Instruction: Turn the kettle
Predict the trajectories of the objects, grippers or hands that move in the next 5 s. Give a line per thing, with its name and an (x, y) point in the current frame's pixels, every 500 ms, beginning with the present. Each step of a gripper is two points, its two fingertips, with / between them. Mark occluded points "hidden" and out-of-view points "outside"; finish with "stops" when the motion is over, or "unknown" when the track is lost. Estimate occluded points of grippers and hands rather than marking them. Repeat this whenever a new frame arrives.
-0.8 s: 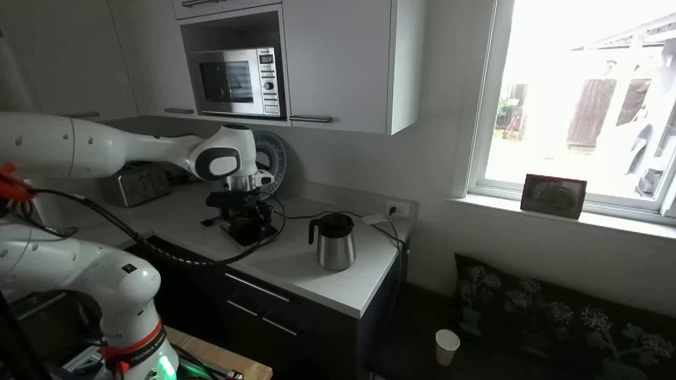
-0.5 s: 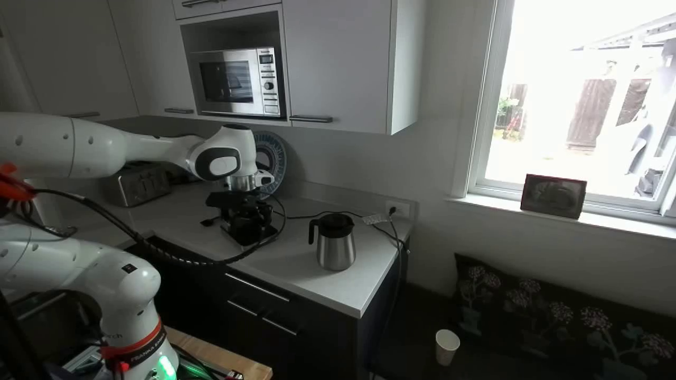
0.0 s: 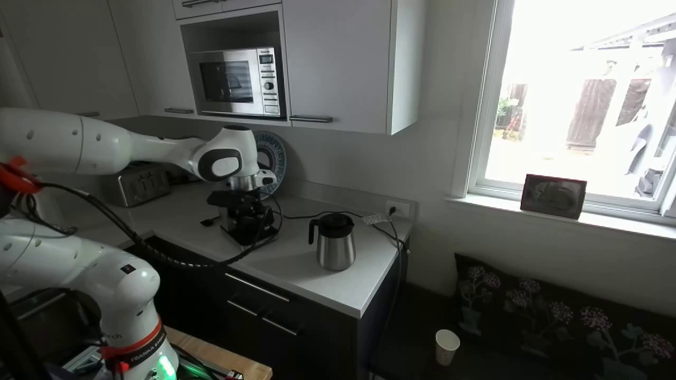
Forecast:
gripper: (266, 235)/(243, 231) (278, 231)/(263, 223) (284, 231)/(273, 220) (295, 224)/(289, 212) (307, 220)/(305, 208) (313, 223)/(314, 211) (316, 226)/(319, 218) stops

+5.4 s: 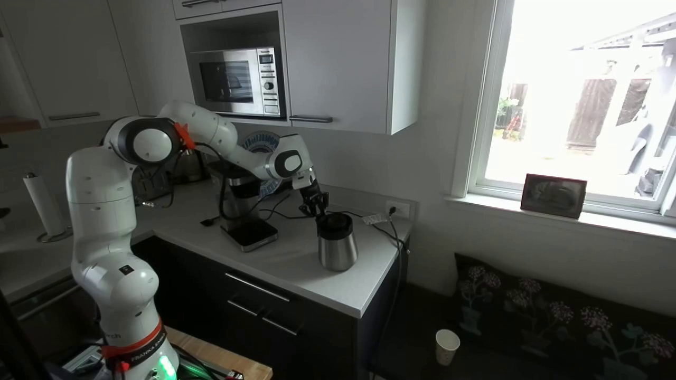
steel kettle with black handle: (337, 242) (333, 244) (327, 246) (317, 246) stops
gripper: (320, 223)/(325, 219) (321, 223)/(328, 220) (325, 223)/(332, 221) (321, 222)/(328, 221) (325, 221)/(332, 222) (321, 215)/(338, 217) (322, 211)/(343, 209) (324, 211)/(346, 205) (325, 214)/(344, 204) (321, 214)/(333, 203) (323, 208)/(327, 199)

